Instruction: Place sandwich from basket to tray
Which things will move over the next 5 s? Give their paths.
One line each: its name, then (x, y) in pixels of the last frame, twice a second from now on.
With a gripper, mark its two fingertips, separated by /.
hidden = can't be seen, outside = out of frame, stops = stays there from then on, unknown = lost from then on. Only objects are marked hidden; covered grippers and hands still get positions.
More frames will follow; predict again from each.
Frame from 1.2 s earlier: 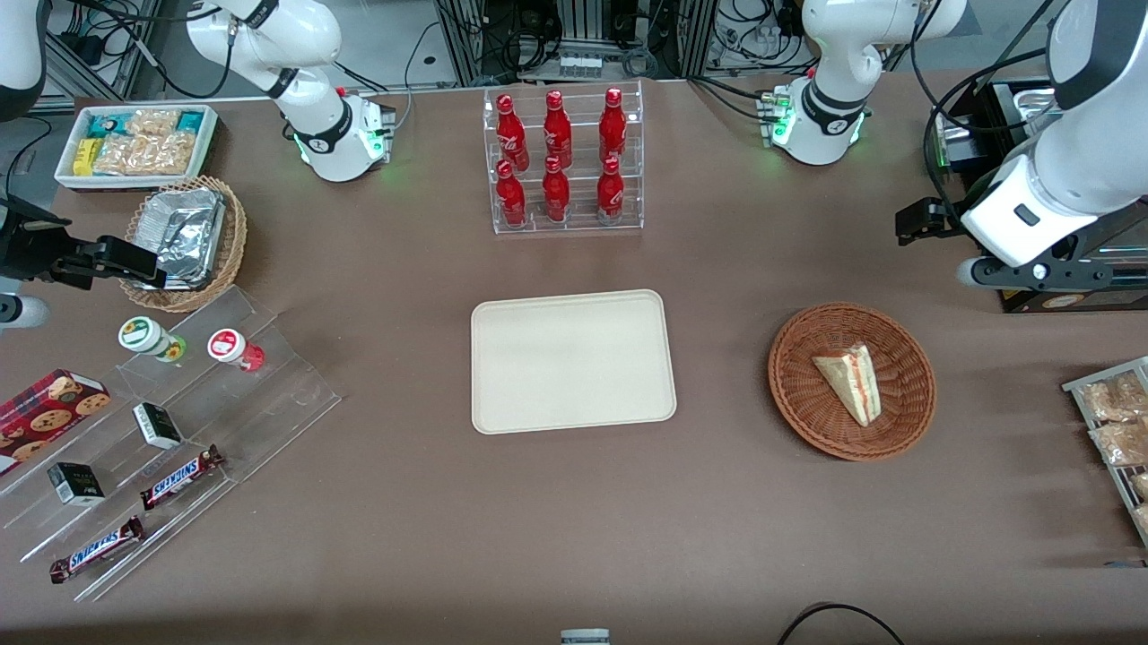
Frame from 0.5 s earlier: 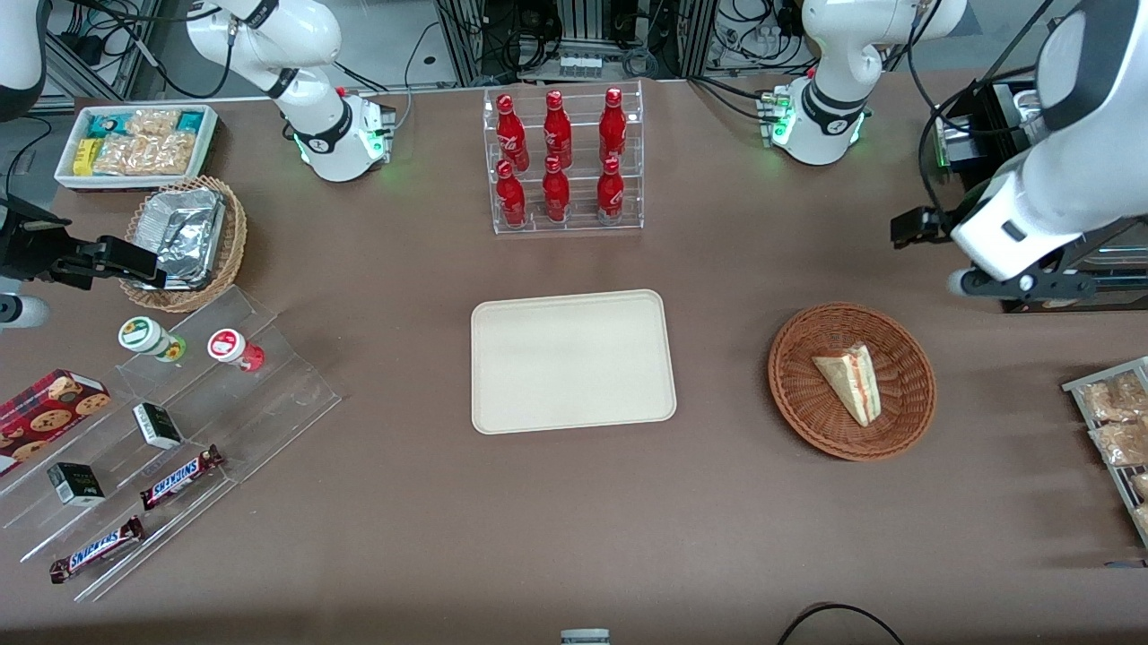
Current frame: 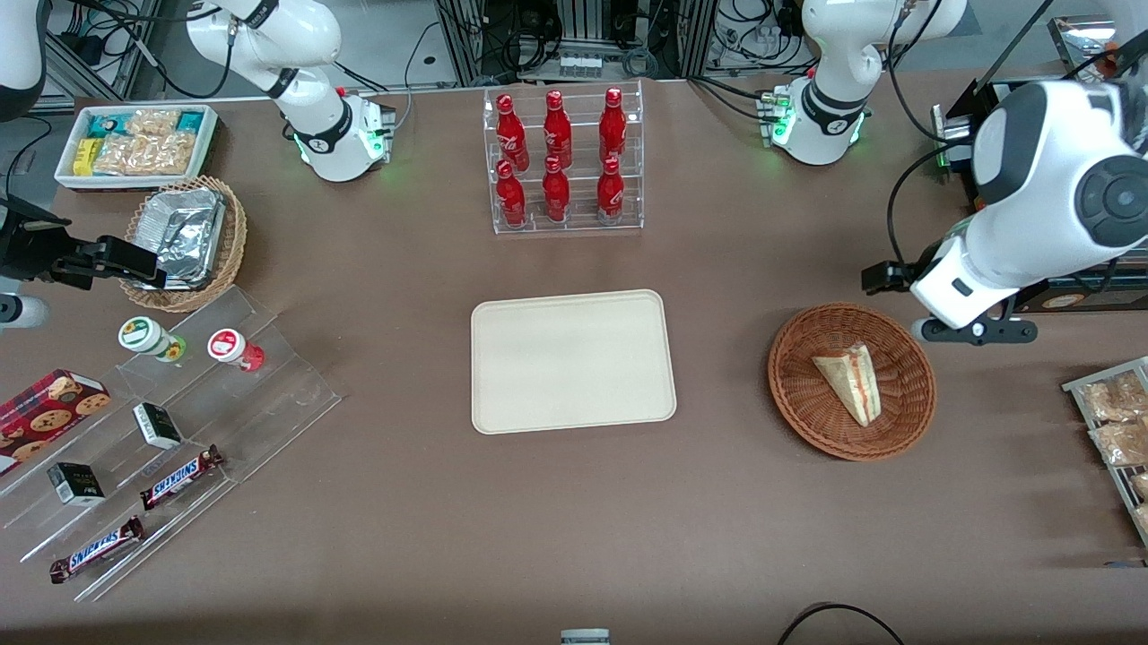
wrapped triangular sandwich: (850, 382) (850, 382) (850, 382) (850, 382) (850, 382) (848, 380) (815, 374) (712, 367) (623, 362) (583, 363) (576, 366)
gripper: (872, 289)/(934, 290) (848, 331)/(902, 322) (843, 365)/(887, 342) (840, 375)/(881, 351) (833, 376)/(868, 354) (846, 369)/(859, 361) (817, 355)/(825, 352) (708, 334)/(717, 334) (622, 334)/(631, 334) (576, 343)/(584, 342) (572, 345)/(581, 344)

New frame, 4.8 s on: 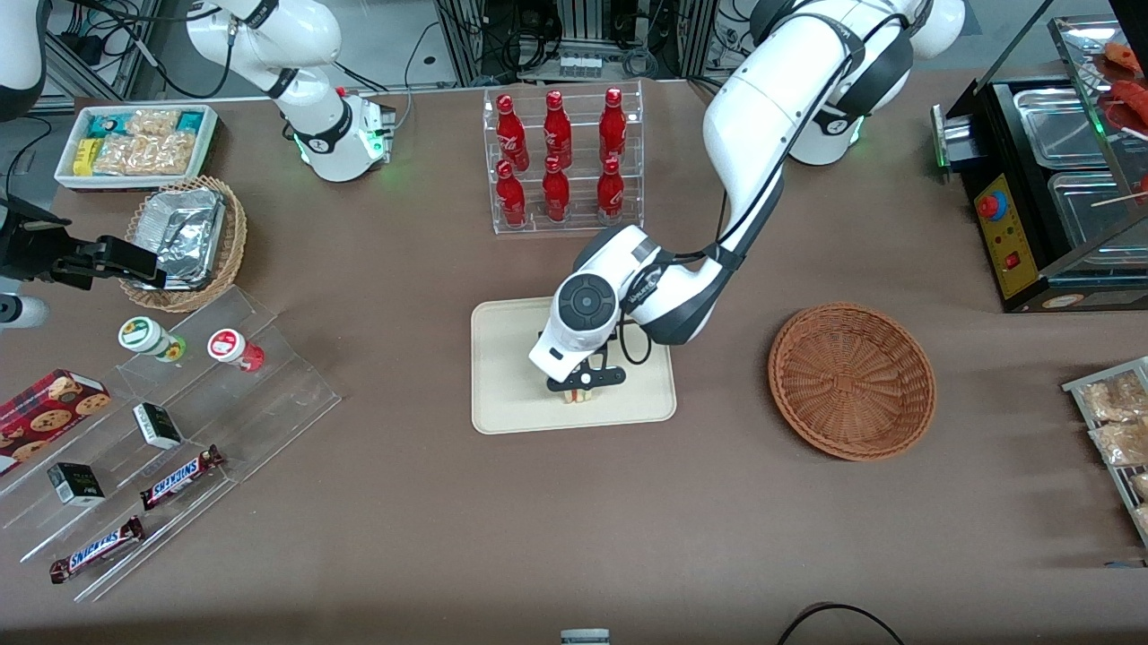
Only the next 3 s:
gripper: (572, 345)/(580, 344) (562, 348)/(589, 343) (555, 341)/(606, 333) (648, 361)/(705, 350) (743, 349)/(805, 347) (838, 296)/(905, 300) (913, 236)/(987, 236)

